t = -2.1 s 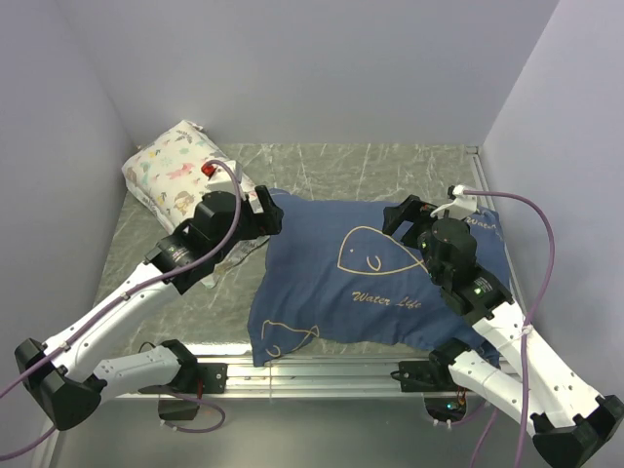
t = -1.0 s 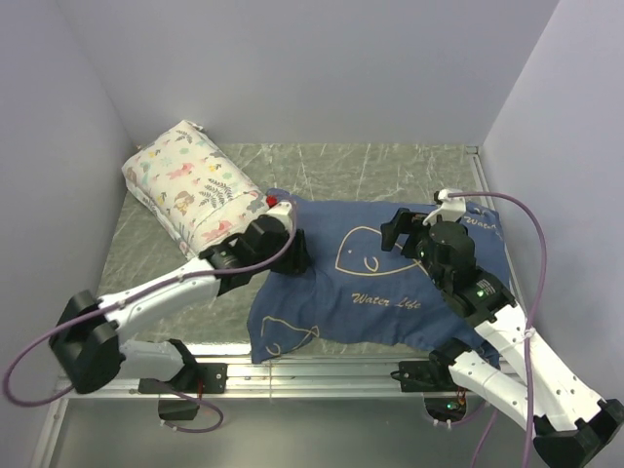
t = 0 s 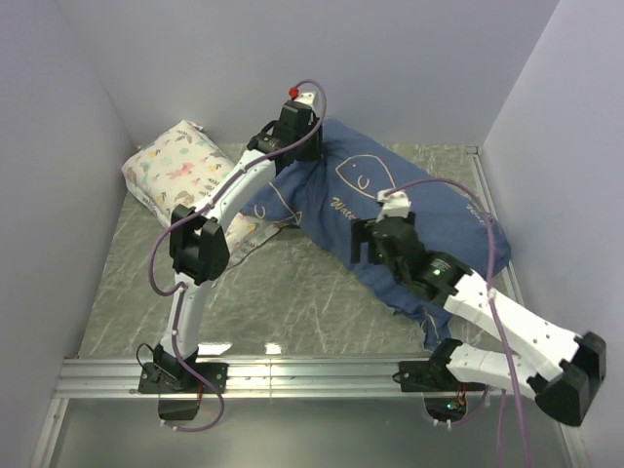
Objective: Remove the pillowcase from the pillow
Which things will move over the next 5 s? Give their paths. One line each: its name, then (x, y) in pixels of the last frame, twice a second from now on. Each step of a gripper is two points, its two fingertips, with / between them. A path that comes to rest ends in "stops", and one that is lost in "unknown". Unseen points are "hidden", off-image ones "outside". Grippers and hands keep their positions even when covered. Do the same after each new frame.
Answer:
blue pillowcase: (386, 218) (382, 215) (382, 214) (376, 209) (365, 209) (376, 223) (380, 225) stops
robot's left gripper: (315, 152)/(325, 152) (283, 135)/(312, 133) (257, 145)/(287, 139) (252, 161)/(281, 156) (263, 173)/(292, 170) (319, 217)/(347, 222) (345, 226)/(356, 229) (335, 186)/(335, 186) (340, 201)/(365, 207) (361, 228)/(385, 240) (352, 240)/(376, 253)
robot's right gripper: (353, 241)/(387, 236) (330, 259)/(358, 243) (343, 244)/(360, 234) (346, 205)/(346, 205) (380, 162)/(380, 162) (404, 191)/(404, 191) (387, 161)/(413, 172) (387, 227)/(414, 233) (403, 253)/(429, 264) (406, 260)/(431, 272) (409, 248)/(409, 248)

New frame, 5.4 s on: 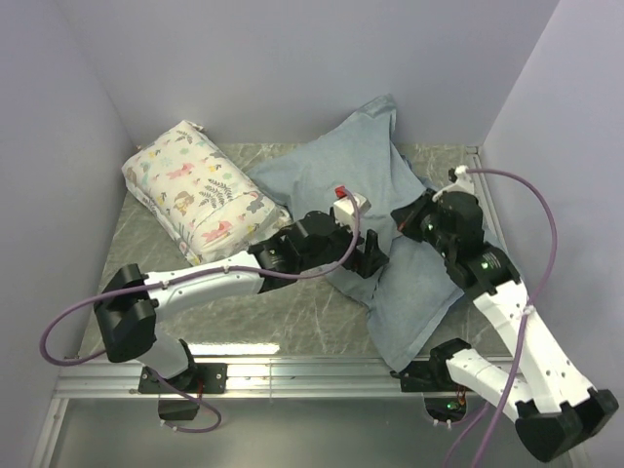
blue pillowcase: (382, 224) (380, 220) (378, 219) (376, 218) (375, 217) (375, 216) stops
robot's left gripper: (364, 241)/(388, 259) (364, 225)/(372, 227) (359, 204)/(359, 204) (356, 194)/(356, 194) (358, 195)/(358, 195) (355, 190)/(355, 190) (349, 176)/(350, 176) (325, 197)/(354, 198) (319, 223)/(349, 228) (328, 242)/(357, 242) (338, 257)/(358, 255)
robot's right gripper: (393, 212)/(393, 212) (390, 199)/(390, 199) (401, 203)/(413, 208) (378, 215)/(397, 220) (385, 199)/(404, 206) (398, 216)/(398, 216) (388, 282)/(388, 282) (381, 286)/(381, 286) (382, 285)/(382, 285) (383, 285)/(383, 285) (375, 290)/(375, 290)

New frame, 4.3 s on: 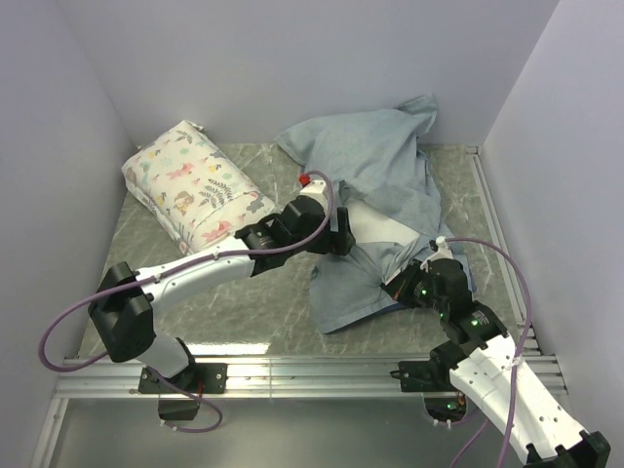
robot's left gripper: (324, 237)/(354, 241) (331, 252)/(362, 250) (342, 259)/(345, 258) (338, 261)/(341, 261) (328, 262)/(331, 262) (321, 276)/(321, 276) (332, 317)/(332, 317) (310, 289)/(322, 287) (299, 254)/(326, 251) (329, 238)/(360, 247) (352, 247)/(352, 248)
robot's right gripper: (383, 285)/(383, 285) (380, 287)/(380, 287) (372, 280)/(378, 281) (338, 224)/(358, 222) (335, 242)/(357, 237) (355, 215)/(355, 215) (355, 210)/(355, 210) (380, 216)/(380, 216) (378, 214)/(378, 214) (368, 204)/(368, 204) (354, 204)/(370, 206)

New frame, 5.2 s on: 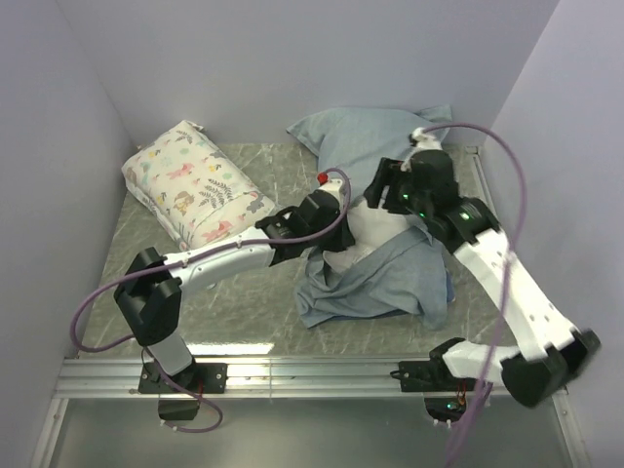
blue pillowcase: (375, 216) (372, 207) (362, 198) (349, 197) (343, 196) (343, 196) (344, 197) (344, 197) (343, 199) (346, 202) (359, 211)
white pillow: (371, 216) (369, 202) (355, 191) (334, 183) (331, 182) (331, 182) (332, 183) (334, 185) (333, 187) (338, 196) (351, 223)
robot's left gripper: (351, 240)/(352, 240) (354, 204)/(355, 204) (321, 176)/(322, 176) (284, 152)/(285, 151) (284, 151)/(285, 150) (286, 151)/(287, 151) (288, 152)/(289, 152) (292, 154)/(293, 154) (294, 155)/(295, 155) (297, 173)/(298, 172) (306, 238)/(307, 238)
robot's right gripper: (365, 193)/(390, 196) (386, 238)/(414, 243) (405, 240)/(405, 240) (411, 244)/(411, 244) (387, 236)/(413, 241) (352, 197)/(383, 203) (365, 213)/(369, 214) (366, 257)/(366, 257) (363, 285)/(363, 285) (393, 250)/(393, 250) (384, 218)/(407, 224)

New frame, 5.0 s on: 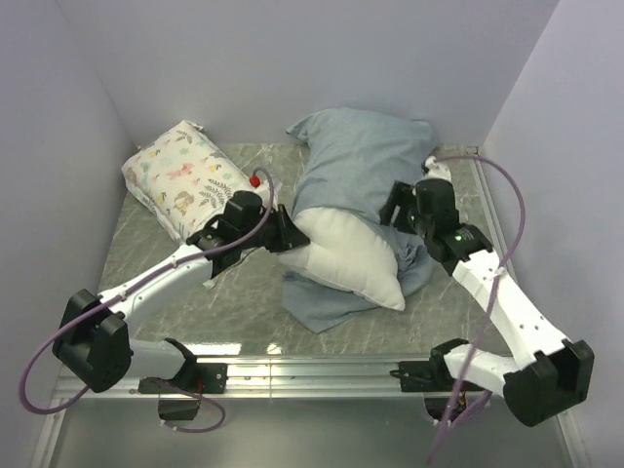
blue pillowcase: (360, 212) (358, 215) (359, 221) (371, 231) (368, 232) (381, 223) (382, 222) (383, 222) (392, 224) (406, 235) (401, 235)
white pillow: (352, 225) (352, 229) (346, 240) (340, 254) (336, 255) (330, 259) (326, 257) (325, 255) (330, 254) (333, 261) (333, 261)
robot's left gripper: (307, 241)/(308, 241) (309, 247)/(310, 247) (299, 252)/(300, 252) (282, 256)/(282, 256) (259, 240)/(289, 241) (320, 235)/(354, 252) (344, 272)/(347, 274) (348, 264)/(348, 264) (337, 249)/(337, 249) (298, 251)/(298, 251) (284, 229)/(308, 232)
robot's right gripper: (380, 211)/(404, 217) (315, 195)/(338, 187) (356, 167)/(356, 167) (383, 167)/(391, 170) (390, 191)/(417, 199) (380, 225)/(406, 234) (383, 228)/(410, 240) (394, 227)/(414, 243) (443, 198)/(443, 198) (454, 139)/(454, 139) (399, 169)/(399, 169)

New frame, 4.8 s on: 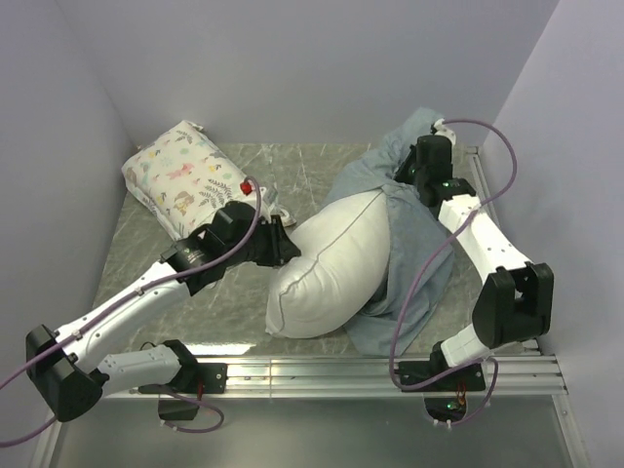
blue pillowcase: (401, 235) (401, 234) (400, 232) (387, 240) (378, 252) (374, 252) (369, 250) (369, 243) (372, 234) (374, 234) (374, 223)
white pillow: (333, 261) (331, 261) (328, 259) (301, 266) (291, 271) (285, 270) (282, 269) (286, 266) (291, 261) (293, 260) (292, 248)
robot's left gripper: (293, 252)/(300, 253) (309, 180)/(340, 193) (357, 236)/(358, 238) (321, 236)/(321, 236) (302, 245)/(303, 245) (297, 245)/(297, 245) (297, 246)/(297, 246) (299, 239)/(300, 239) (295, 238)/(296, 238) (288, 233)/(306, 238) (303, 191)/(338, 204)
robot's right gripper: (399, 174)/(399, 174) (395, 167)/(395, 167) (397, 163)/(397, 163) (421, 147)/(421, 147) (422, 157)/(422, 157) (412, 146)/(437, 159) (368, 191)/(398, 192) (390, 170)/(390, 170) (396, 163)/(396, 163) (399, 164)/(400, 165) (381, 149)/(392, 152)

